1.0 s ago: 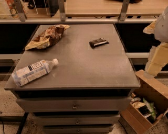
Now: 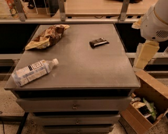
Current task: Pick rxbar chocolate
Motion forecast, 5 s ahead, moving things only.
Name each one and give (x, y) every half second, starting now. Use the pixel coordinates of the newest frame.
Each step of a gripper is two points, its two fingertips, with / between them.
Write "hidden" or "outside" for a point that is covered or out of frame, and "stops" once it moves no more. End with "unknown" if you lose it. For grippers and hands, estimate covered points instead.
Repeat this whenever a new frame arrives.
robot gripper: (137, 70)/(132, 27) (131, 59)/(123, 20) (127, 50)/(115, 16) (123, 43)/(107, 15) (118, 40)/(98, 16) (115, 41)/(94, 18) (112, 42)/(92, 22) (111, 45)/(91, 25) (110, 47)/(90, 28) (108, 49)/(89, 30) (104, 48)/(91, 33)

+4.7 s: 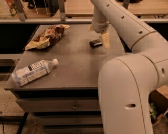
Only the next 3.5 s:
black chocolate rxbar: (99, 43) (99, 43) (99, 43) (99, 43) (99, 43) (98, 41) (98, 38) (97, 35)
robot gripper: (107, 49)/(89, 31) (103, 47)/(93, 35) (101, 45)/(95, 38) (99, 44)/(97, 39) (99, 44)/(97, 39) (99, 42)/(97, 38) (98, 38)/(97, 35) (98, 35)/(97, 32)

